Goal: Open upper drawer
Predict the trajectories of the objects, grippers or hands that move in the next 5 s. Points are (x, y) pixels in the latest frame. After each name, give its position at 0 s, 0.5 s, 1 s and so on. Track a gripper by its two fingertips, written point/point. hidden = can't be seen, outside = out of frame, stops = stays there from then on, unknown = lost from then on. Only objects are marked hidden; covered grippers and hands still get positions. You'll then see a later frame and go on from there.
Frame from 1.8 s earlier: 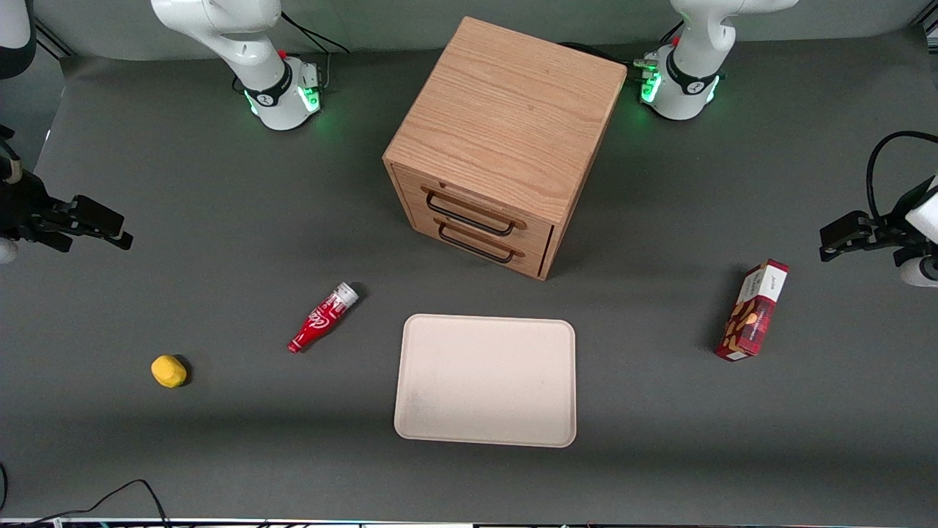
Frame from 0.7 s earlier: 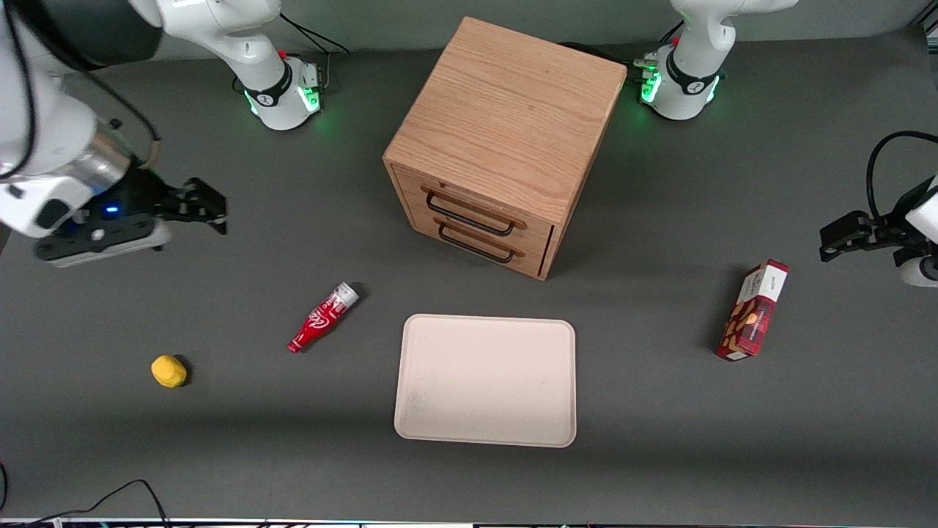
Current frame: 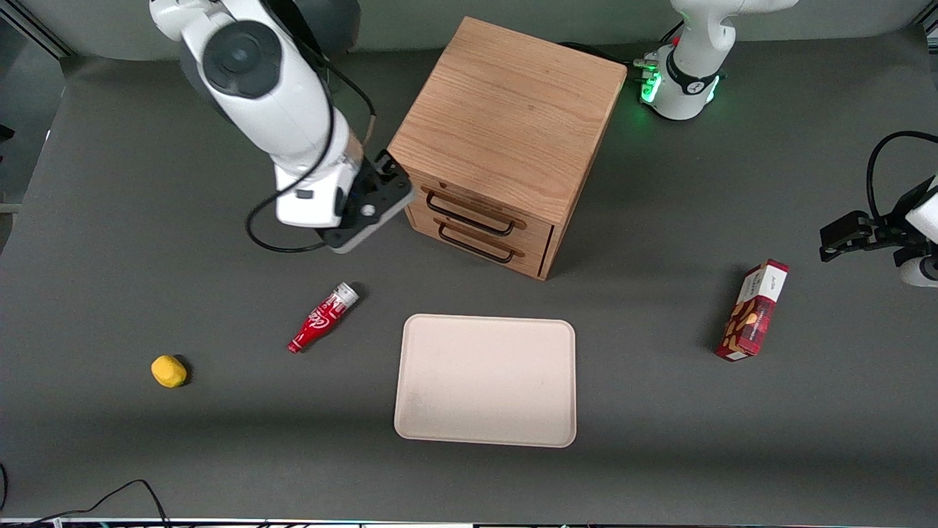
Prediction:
upper wooden drawer: (501, 154) (501, 154) (501, 154) (501, 154) (501, 154) (501, 154) (495, 166) (481, 195) (467, 224) (452, 251) (443, 268)
gripper: (352, 234)/(396, 199) (398, 254)/(429, 210) (426, 255)/(450, 209) (436, 254)/(457, 208) (451, 256)/(471, 211) (456, 262)/(476, 219) (454, 268)/(474, 225) (438, 299)/(458, 257) (406, 333)/(430, 290) (383, 371)/(412, 329) (364, 393)/(396, 352)

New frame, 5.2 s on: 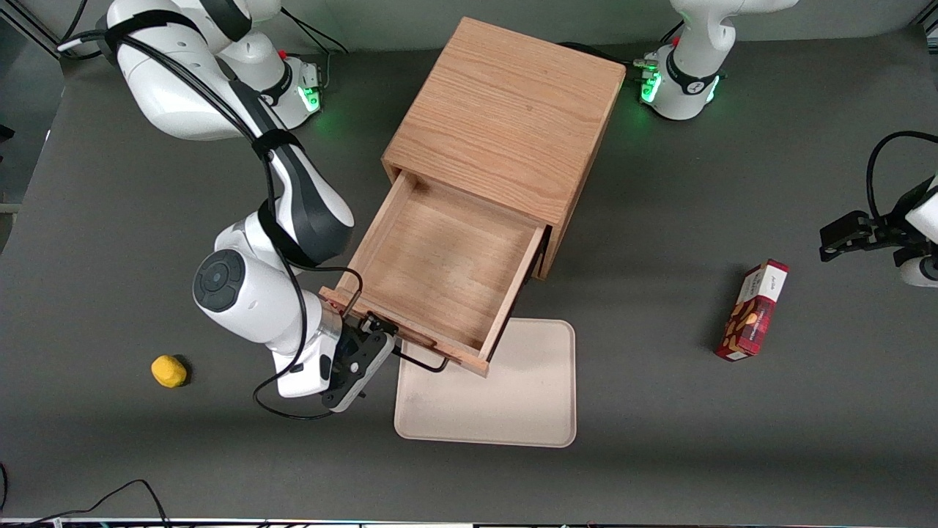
upper wooden drawer: (443, 270) (451, 268) (465, 263) (475, 260) (473, 260) (458, 260) (458, 252) (461, 243) (461, 242) (460, 243) (453, 254)
gripper: (364, 393)/(396, 352) (372, 391)/(406, 352) (393, 376)/(429, 341) (409, 365)/(445, 333) (406, 367)/(443, 335) (381, 366)/(419, 333) (375, 361)/(413, 326) (384, 347)/(418, 310) (382, 352)/(414, 312) (380, 350)/(412, 309) (363, 318)/(399, 273)

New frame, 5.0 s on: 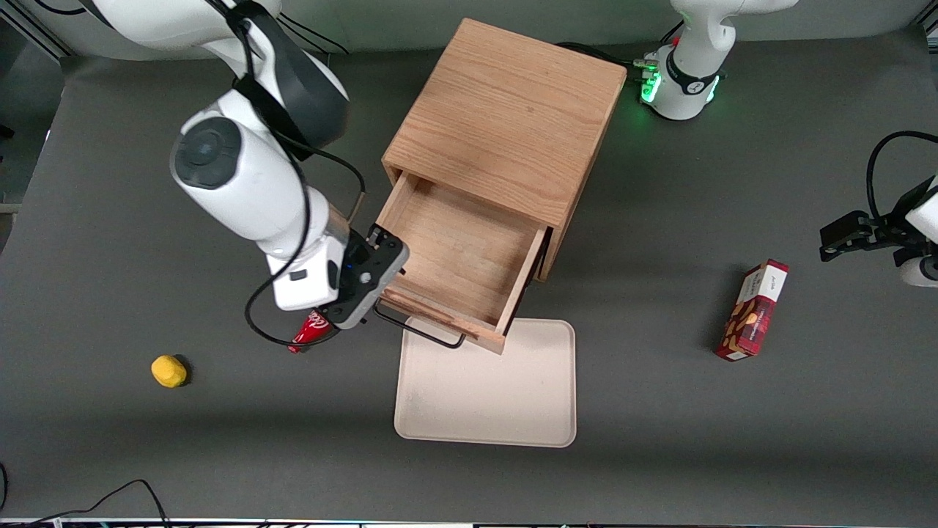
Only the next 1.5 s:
gripper: (364, 319)/(400, 274) (240, 310)/(293, 275) (97, 254)/(163, 248) (81, 249)/(136, 255)

